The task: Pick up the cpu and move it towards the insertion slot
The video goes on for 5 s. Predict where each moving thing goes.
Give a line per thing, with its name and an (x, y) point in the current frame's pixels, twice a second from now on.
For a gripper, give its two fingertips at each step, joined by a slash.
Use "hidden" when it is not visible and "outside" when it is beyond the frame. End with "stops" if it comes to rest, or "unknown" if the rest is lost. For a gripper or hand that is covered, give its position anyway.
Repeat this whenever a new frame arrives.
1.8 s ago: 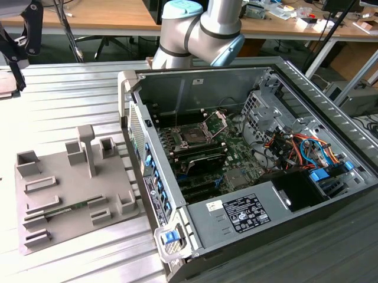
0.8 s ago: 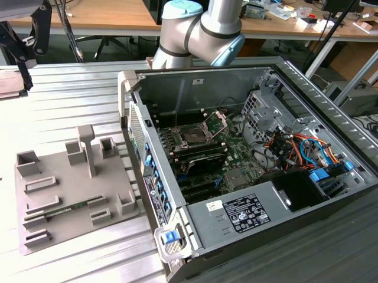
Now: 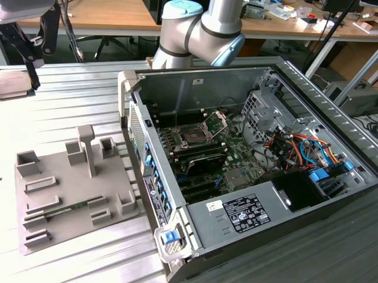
silver CPU chip: (9, 85) (14, 85) (18, 85) (22, 85) (26, 84) (30, 84) (34, 84) (39, 83) (43, 83) (46, 83) (50, 83)
gripper: (31, 82)/outside (35, 81)/outside (38, 81)/outside (43, 81)/outside (46, 81)/(4, 88) (50, 80)/(8, 87) (54, 80)/(13, 87) (58, 80)/(17, 87) (62, 80)/(21, 86) (65, 80)/(26, 86) (68, 80)/(29, 86)

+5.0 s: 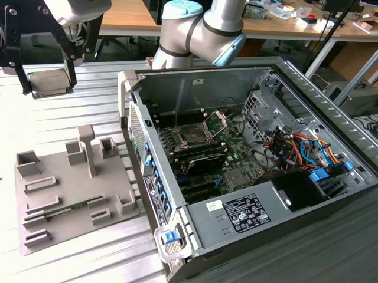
silver CPU chip: (50, 83) (55, 82) (60, 82) (66, 82) (69, 81) (73, 81) (76, 80) (79, 79) (81, 78) (84, 78) (88, 78)
gripper: (68, 80)/(29, 86) (71, 79)/(32, 86) (74, 79)/(36, 86) (84, 78)/(47, 85) (87, 78)/(50, 84) (90, 77)/(53, 84) (93, 77)/(57, 83) (95, 76)/(60, 82) (98, 76)/(63, 81) (101, 75)/(66, 81) (103, 75)/(69, 81)

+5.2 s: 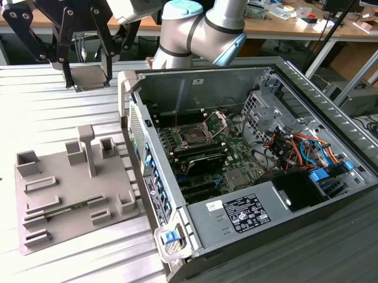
silver CPU chip: (89, 78) (92, 77) (95, 77) (97, 76) (100, 75) (103, 75) (106, 75) (109, 74) (111, 74) (114, 73) (116, 72)
gripper: (104, 75)/(70, 81) (107, 74)/(74, 80) (110, 74)/(77, 80) (112, 74)/(80, 79) (115, 73)/(83, 78) (118, 72)/(86, 77) (121, 72)/(89, 77) (123, 71)/(92, 76) (125, 71)/(95, 76) (127, 71)/(97, 76) (130, 70)/(100, 75)

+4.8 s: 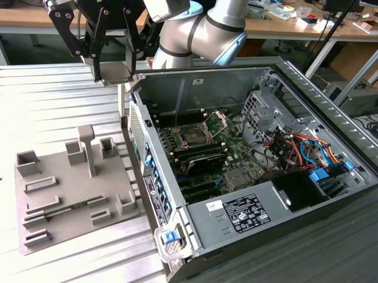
silver CPU chip: (115, 73) (118, 72) (121, 72) (123, 71) (125, 71) (127, 70) (130, 69) (132, 68) (134, 67) (136, 65) (137, 64)
gripper: (128, 70)/(98, 75) (131, 70)/(102, 75) (133, 69)/(104, 74) (135, 69)/(106, 74) (137, 69)/(109, 73) (139, 68)/(111, 73) (142, 67)/(114, 72) (143, 67)/(116, 71) (145, 65)/(118, 69) (147, 63)/(120, 67) (149, 62)/(123, 66)

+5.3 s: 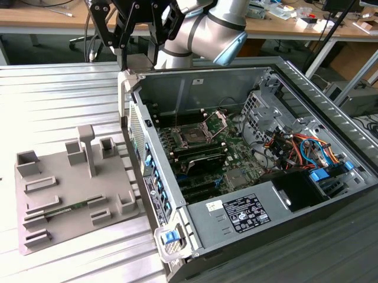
silver CPU chip: (138, 64) (140, 62) (142, 61) (144, 60) (146, 59) (147, 58) (149, 56) (150, 55) (151, 53) (152, 52) (154, 50)
gripper: (150, 62)/(124, 65) (152, 61)/(126, 64) (153, 59)/(128, 63) (155, 58)/(130, 62) (157, 57)/(132, 61) (158, 56)/(134, 59) (159, 55)/(135, 58) (161, 53)/(137, 56) (162, 51)/(138, 54) (162, 50)/(139, 53) (164, 49)/(141, 51)

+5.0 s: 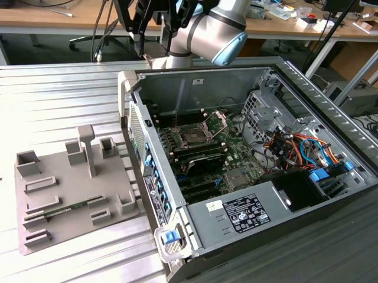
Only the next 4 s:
silver CPU chip: (154, 50) (157, 51) (161, 51) (164, 52) (167, 52) (169, 53) (171, 54) (172, 55) (174, 56)
gripper: (164, 49)/(141, 51) (167, 49)/(144, 51) (169, 49)/(147, 52) (172, 49)/(150, 52) (177, 51)/(155, 53) (179, 51)/(157, 54) (180, 52)/(159, 55) (181, 53)/(160, 56) (182, 54)/(161, 57)

